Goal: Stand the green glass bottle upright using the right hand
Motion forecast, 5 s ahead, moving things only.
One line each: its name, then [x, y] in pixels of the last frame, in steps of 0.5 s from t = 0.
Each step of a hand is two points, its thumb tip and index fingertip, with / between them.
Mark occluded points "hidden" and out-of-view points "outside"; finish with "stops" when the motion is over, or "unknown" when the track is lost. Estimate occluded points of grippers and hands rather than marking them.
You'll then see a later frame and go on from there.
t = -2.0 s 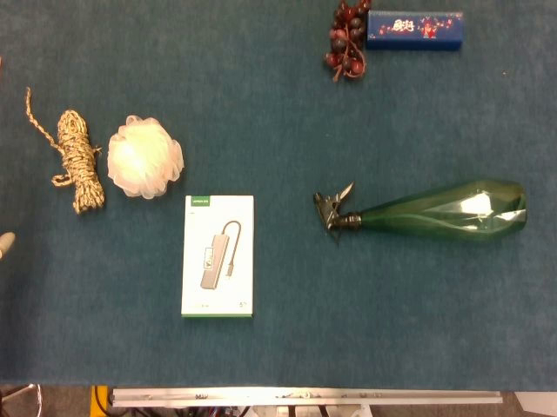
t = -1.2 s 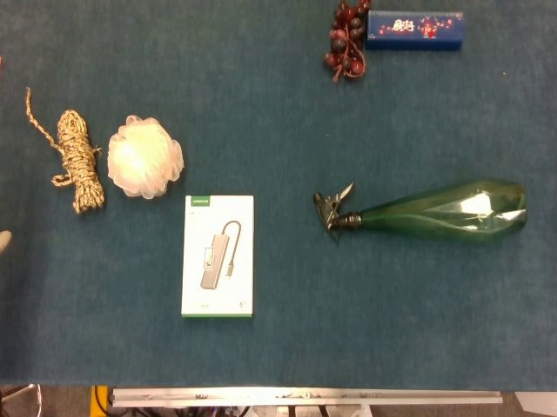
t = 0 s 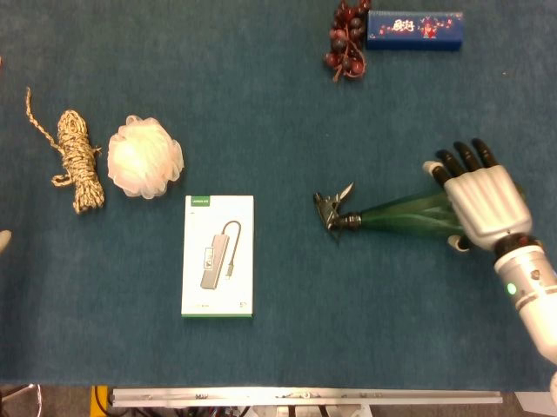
green spray bottle: [438, 211] [438, 211] [438, 211] [438, 213] [436, 208] [430, 194] [423, 181] [425, 173] [444, 166] [460, 163] [465, 162]
right hand: [451, 239]/[426, 166] [442, 239]/[416, 169] [437, 243]/[409, 175] [431, 243]/[406, 178] [427, 238]/[406, 177] [422, 226]/[409, 168] [414, 213]/[410, 155] [412, 206]/[420, 146] [426, 202]/[442, 141] [442, 197]/[463, 139] [447, 197]/[473, 140]

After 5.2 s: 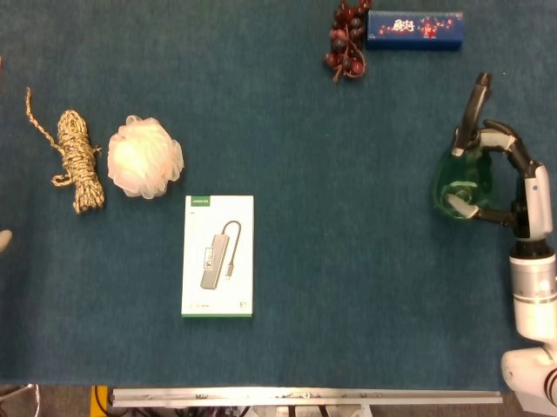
green spray bottle: [466, 162] [463, 162] [458, 163] [461, 169] [474, 176] [489, 178] [501, 178] [511, 175] [516, 171] stops
left hand: [9, 233]/[0, 185] [9, 233]/[0, 185] [9, 233]/[0, 185] [9, 233]/[0, 185] [11, 234]/[0, 185] [15, 235]/[0, 186] [18, 235]/[0, 187] stops
right hand: [448, 197]/[476, 140] [447, 196]/[471, 138] [445, 198]/[465, 140] [446, 202]/[469, 145] [454, 206]/[485, 151] [465, 208]/[496, 152] [475, 206]/[505, 147] [484, 203]/[516, 141] [489, 202]/[525, 139] [492, 204]/[542, 132] [497, 206]/[555, 128]

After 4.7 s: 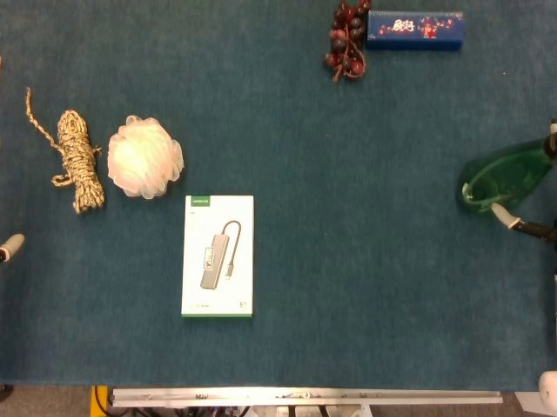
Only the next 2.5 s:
right hand: [493, 205]/[551, 128] [500, 206]/[555, 128] [535, 208]/[555, 135] outside outside outside

